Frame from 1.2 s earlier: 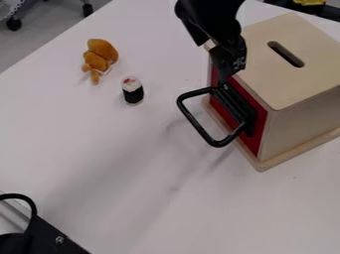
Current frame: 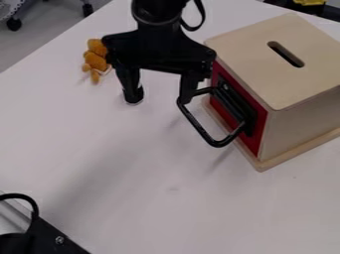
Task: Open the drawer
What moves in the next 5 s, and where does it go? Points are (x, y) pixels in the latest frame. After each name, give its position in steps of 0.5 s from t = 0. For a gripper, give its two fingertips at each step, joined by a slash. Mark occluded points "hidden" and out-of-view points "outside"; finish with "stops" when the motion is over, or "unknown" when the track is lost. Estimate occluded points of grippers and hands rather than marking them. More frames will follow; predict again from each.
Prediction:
wooden drawer with red front: (274, 95) (274, 95) (274, 95) (274, 95) (273, 96) (270, 96) (259, 101) (236, 110) (220, 117) (216, 118) (214, 119)
green toy cucumber: hidden hidden hidden hidden hidden hidden hidden (227, 103) (216, 108) (213, 109) (210, 109)
black robot gripper: (133, 98)/(184, 104) (152, 116)/(201, 114) (172, 134)/(218, 124) (169, 142)/(212, 131) (172, 145)/(206, 136) (181, 142)/(199, 136) (171, 144)/(185, 139) (143, 155)/(157, 151) (125, 163)/(139, 157) (110, 170)/(142, 161) (100, 174)/(143, 163)

